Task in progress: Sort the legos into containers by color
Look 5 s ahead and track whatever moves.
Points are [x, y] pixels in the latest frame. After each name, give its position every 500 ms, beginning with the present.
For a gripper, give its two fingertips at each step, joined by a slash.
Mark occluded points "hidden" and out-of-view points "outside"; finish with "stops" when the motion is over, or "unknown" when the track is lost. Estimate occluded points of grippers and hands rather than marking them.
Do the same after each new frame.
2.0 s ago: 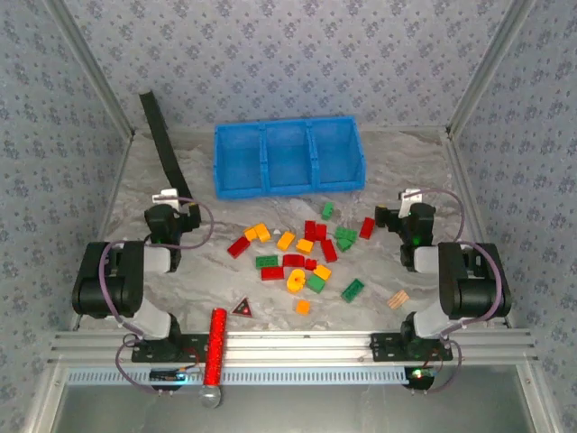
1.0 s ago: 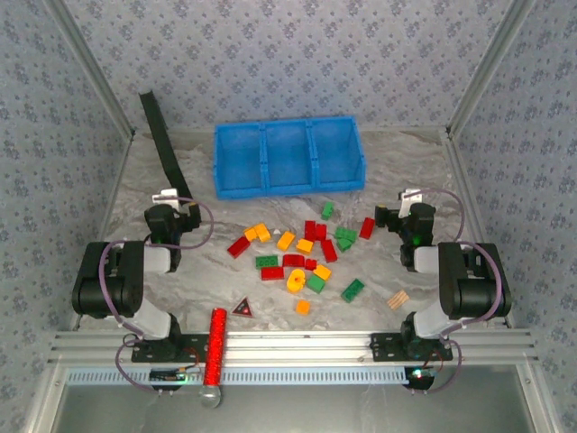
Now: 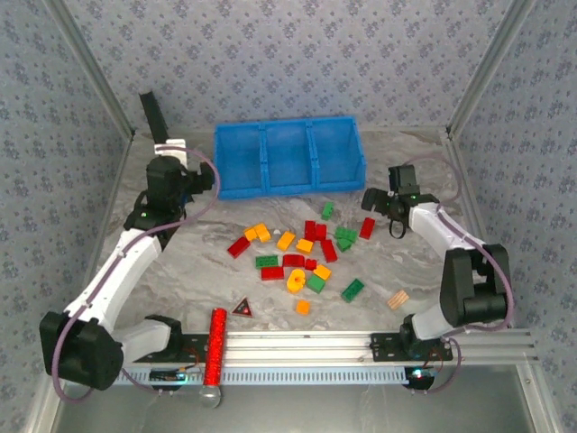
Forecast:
long red lego brick: [367, 227] [371, 229] [372, 223] [359, 185] [346, 163] [342, 167] [337, 171] stops
robot's left gripper: [167, 164]/[203, 162] [197, 178]/[232, 182] [202, 184]/[237, 189] [210, 211]/[242, 213] [226, 227]/[254, 228] [230, 234]/[256, 234] [240, 229]/[261, 229] [243, 229]/[260, 228] [235, 233]/[253, 230] [228, 237]/[245, 233] [231, 236]/[248, 232]
robot's right gripper: [370, 201]/[398, 210] [363, 224]/[384, 231] [370, 226]/[379, 228] [354, 167]/[364, 167] [337, 159]/[345, 158] [332, 161]/[340, 160] [330, 162]/[342, 160] [328, 162]/[341, 161] stops

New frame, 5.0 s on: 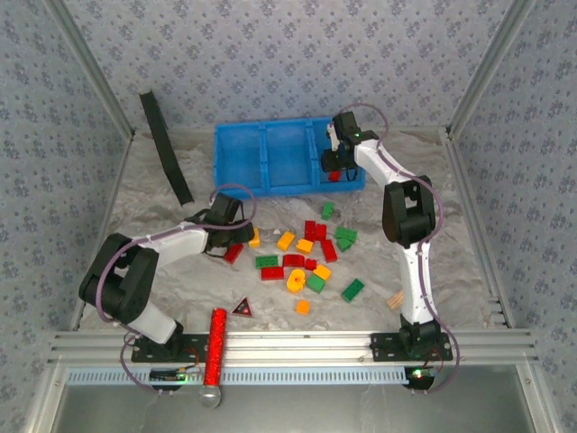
robot's left gripper: [231, 236]/[248, 232] [234, 234]/[247, 230] [228, 240]/[242, 236] [229, 235]/[240, 232] [228, 229]/[237, 228] [229, 174]/[238, 174] [232, 168]/[241, 167] [238, 171]/[246, 170] [236, 177]/[251, 175] [233, 156]/[251, 155] [234, 146]/[254, 147]
robot's right gripper: [328, 166]/[340, 164] [329, 169]/[341, 167] [327, 171]/[340, 169] [327, 173]/[340, 171] [330, 185]/[344, 182] [343, 221]/[362, 222] [345, 251]/[365, 255] [348, 281]/[367, 291] [343, 283]/[362, 294] [345, 286]/[363, 296] [348, 288]/[360, 293]

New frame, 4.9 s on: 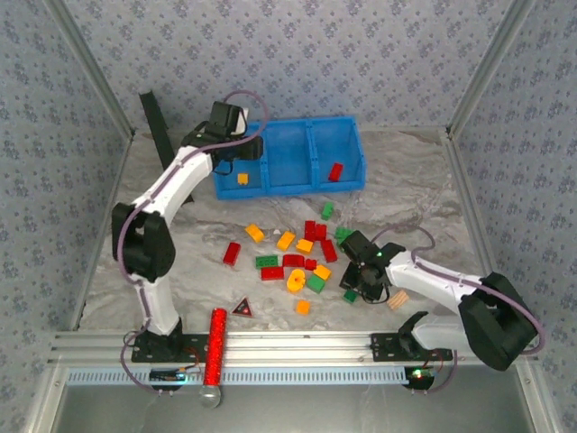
long green lego brick: [353, 291] [344, 238] [327, 189] hidden [284, 170] stops
robot's left gripper: [237, 147]/[256, 147] [202, 186]/[225, 186] [195, 232]/[217, 230] [202, 248]/[223, 245] [208, 256]/[229, 252] [213, 257]/[234, 254] [224, 229]/[245, 222] [239, 229]/[257, 220] [248, 233]/[265, 223] [250, 236]/[266, 227] [253, 235]/[261, 231]
robot's right gripper: [347, 287]/[360, 293] [343, 254]/[352, 255] [324, 183]/[334, 182] [298, 160]/[306, 157] [283, 162]/[291, 159] [281, 172]/[292, 167] [283, 167]/[297, 161] [307, 192]/[325, 186] [340, 215]/[366, 215] [349, 214]/[375, 217] [345, 216]/[370, 219]

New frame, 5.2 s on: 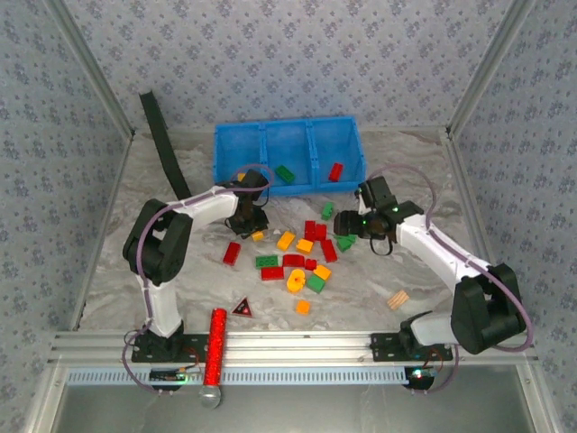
yellow lego brick: [256, 233] hidden hidden [241, 181] stops
long red lego brick: [328, 251] [328, 251] [328, 251] [328, 251] [328, 251] [329, 247] [331, 241] hidden [331, 171] [329, 174] [328, 176]
robot's left gripper: [253, 235]/[261, 231] [247, 188]/[256, 186] [232, 176]/[240, 173] [236, 181]/[244, 178] [232, 171]/[246, 166] [225, 147]/[243, 142] [223, 206]/[242, 206] [252, 224]/[270, 228] [270, 234]/[286, 241] [278, 238]/[294, 245] [277, 241]/[293, 248]
robot's right gripper: [339, 227]/[363, 229] [320, 248]/[344, 245] [321, 251]/[344, 246] [318, 254]/[341, 249] [318, 254]/[337, 249] [324, 253]/[333, 250] [326, 207]/[334, 205] [334, 174]/[343, 172] [331, 167]/[339, 166] [330, 167]/[342, 165] [332, 166]/[346, 163]

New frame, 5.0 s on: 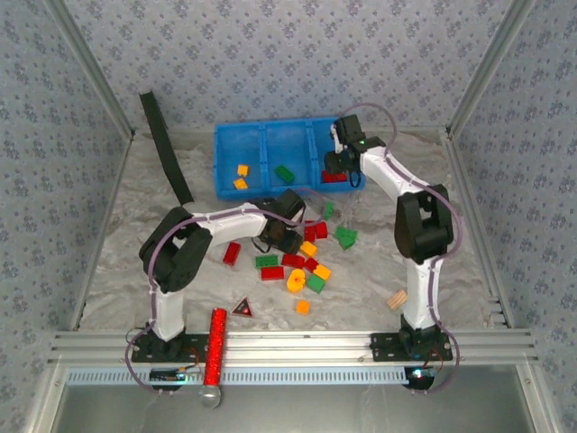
short red lego brick: [321, 230] [321, 230] [321, 230] [321, 230] hidden hidden hidden [324, 226] [325, 224] [334, 224] hidden
robot's left gripper: [277, 241]/[293, 248] [279, 241]/[287, 244] [268, 212]/[277, 214] [234, 171]/[243, 171] [234, 177]/[242, 176] [233, 177]/[246, 176] [233, 173]/[248, 172] [231, 172]/[246, 171] [235, 174]/[251, 174] [244, 226]/[260, 229] [252, 254]/[268, 259]
robot's right gripper: [332, 166]/[346, 163] [336, 190]/[352, 187] [343, 239]/[360, 239] [333, 244]/[351, 244] [320, 227]/[338, 227] [319, 229]/[333, 228] [316, 228]/[331, 226] [317, 226]/[331, 224] [320, 222]/[328, 221] [328, 221]/[336, 220] [342, 175]/[350, 175]

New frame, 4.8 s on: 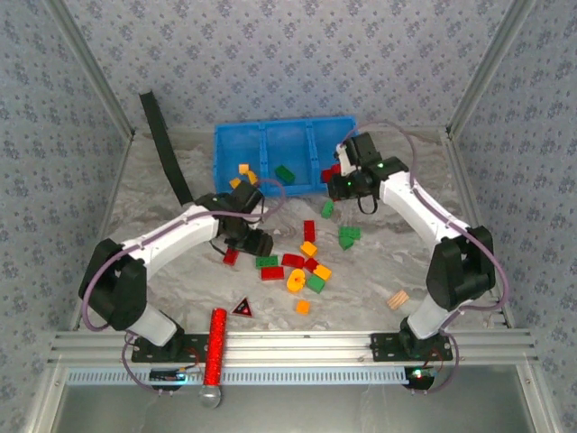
short red lego brick: hidden hidden [335, 152] [336, 150] [321, 152] stops
long green lego brick: [267, 262] hidden hidden [266, 261] [266, 254] [265, 246] hidden hidden hidden hidden hidden
robot's left gripper: [249, 248]/[266, 252] [256, 256]/[271, 265] [255, 255]/[269, 266] [257, 255]/[272, 266] [257, 249]/[272, 261] [254, 236]/[270, 247] [257, 237]/[273, 248] [264, 239]/[270, 242] [278, 196]/[285, 199] [284, 155]/[290, 156] [278, 163]/[284, 164]
robot's right gripper: [334, 191]/[342, 190] [337, 157]/[345, 157] [332, 150]/[341, 149] [332, 145]/[343, 144] [329, 145]/[342, 145] [328, 153]/[341, 153] [326, 158]/[338, 158] [327, 160]/[340, 160] [333, 195]/[347, 193] [329, 225]/[347, 223] [318, 228]/[338, 226]

